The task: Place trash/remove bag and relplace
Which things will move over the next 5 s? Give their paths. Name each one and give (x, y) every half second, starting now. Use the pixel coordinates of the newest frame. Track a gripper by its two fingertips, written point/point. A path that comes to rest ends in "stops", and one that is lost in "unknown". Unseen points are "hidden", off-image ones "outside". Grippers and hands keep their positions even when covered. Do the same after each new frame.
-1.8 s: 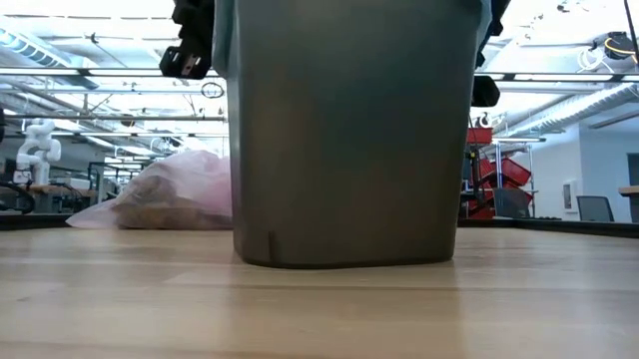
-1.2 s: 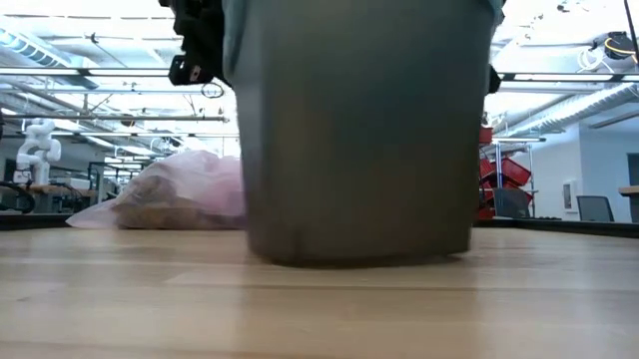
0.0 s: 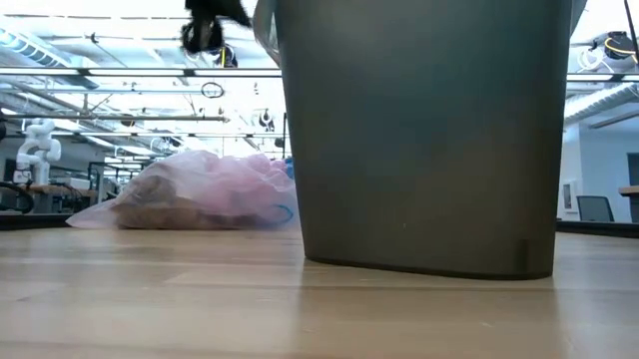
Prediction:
dark gray trash bin: (424, 122) (424, 122) (425, 122) (423, 122) (411, 122) (414, 122) (426, 122) (429, 117) (420, 122) stops
light blue bin liner: (419, 12) (419, 12) (420, 12) (419, 12) (407, 10) (410, 10) (423, 9) (431, 7) stops
left gripper: (250, 27)/(247, 20) outside outside (285, 8)/(290, 2) outside outside outside (298, 15)/(302, 8) outside outside (298, 15)/(302, 8)

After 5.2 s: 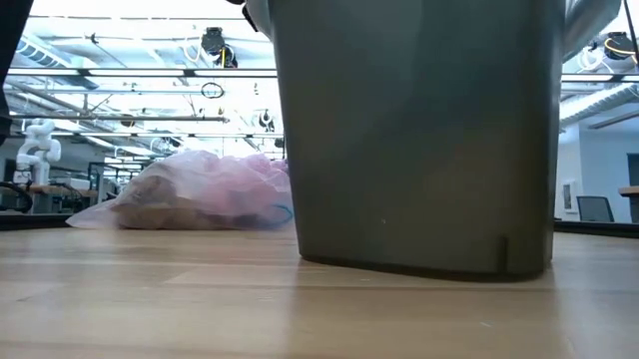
dark gray trash bin: (421, 120) (415, 122) (409, 124) (409, 124) (409, 124) (409, 124) (409, 124) (382, 112) (359, 104) (377, 120) (377, 112)
light blue bin liner: (431, 10) (427, 11) (423, 12) (419, 12) (419, 12) (419, 12) (419, 12) (414, 11) (404, 10) (383, 9) (383, 6)

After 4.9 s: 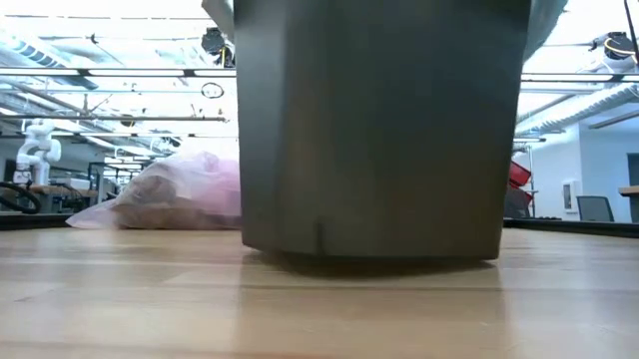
dark gray trash bin: (377, 110) (376, 122) (384, 121) (391, 120) (397, 120) (403, 120) (408, 120) stops
light blue bin liner: (384, 6) (379, 8) (384, 7) (388, 5) (396, 4) (404, 3) (411, 2) stops
left gripper: outside outside outside outside outside outside outside outside (288, 20)/(288, 12) (282, 34)/(284, 28) (282, 34)/(284, 28)

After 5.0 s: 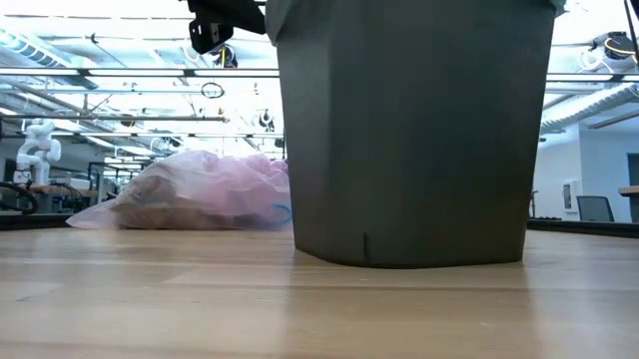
dark gray trash bin: (412, 121) (412, 121) (412, 121) (410, 121) (410, 122) (410, 122) (377, 119) (348, 115) (309, 102) (331, 115) (339, 120)
light blue bin liner: (413, 4) (414, 4) (416, 4) (417, 4) (417, 4) (416, 4) (385, 4) (366, 5) (363, 8) (355, 8) (351, 9)
left gripper: (282, 34)/(284, 28) (283, 32)/(285, 27) (287, 26)/(288, 20) (286, 24)/(287, 18) (285, 22)/(286, 16) (284, 22)/(285, 16) (276, 38)/(278, 31) (274, 42)/(276, 35) (283, 44)/(285, 37) (273, 38)/(275, 31) (256, 19)/(258, 13)
right gripper: outside outside outside outside outside outside outside (430, 22)/(428, 14) (434, 28)/(432, 20) outside (454, 12)/(452, 5)

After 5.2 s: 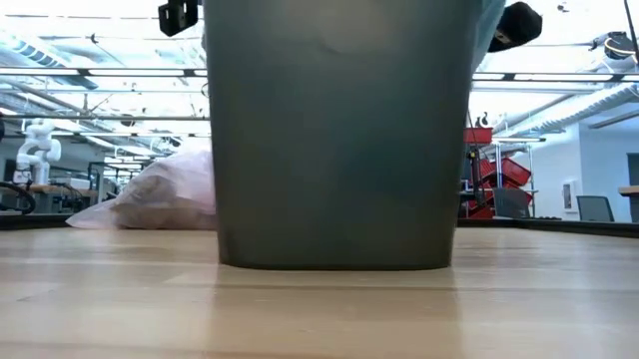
dark gray trash bin: (338, 120) (336, 121) (336, 121) (336, 121) (336, 121) (336, 121) (336, 121) (336, 121) (327, 120) (319, 124) (320, 130)
light blue bin liner: (351, 10) (345, 8) (345, 8) (345, 8) (345, 8) (345, 8) (345, 8) (343, 7) (333, 9) (327, 21) (328, 31)
left gripper: (248, 8)/(250, 2) (258, 20)/(260, 12) (248, 8)/(250, 2) (237, 32)/(240, 25) (226, 56)/(230, 48) (218, 76)/(222, 66) outside outside (232, 59)/(242, 46) (237, 82)/(252, 72) (232, 78)/(246, 71)
right gripper: (454, 12)/(452, 5) (449, 12)/(447, 5) outside outside outside outside outside outside (436, 34)/(430, 24) (422, 71)/(412, 61) (417, 85)/(407, 75)

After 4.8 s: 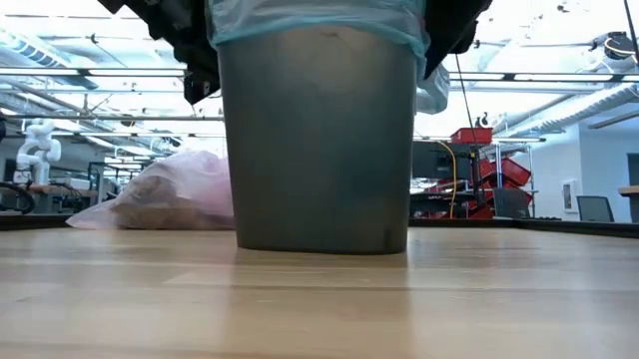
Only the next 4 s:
left gripper: (240, 85)/(256, 78) (222, 67)/(232, 61) (204, 50)/(208, 44) (186, 33)/(185, 27) (171, 67)/(170, 61) (163, 97)/(162, 92) (164, 121)/(163, 116) (165, 131)/(164, 126) (165, 131)/(164, 126)
right gripper: (417, 85)/(407, 75) outside outside outside outside (490, 65)/(491, 60) (488, 94)/(488, 89) (487, 106)/(487, 101) (487, 106)/(487, 101)

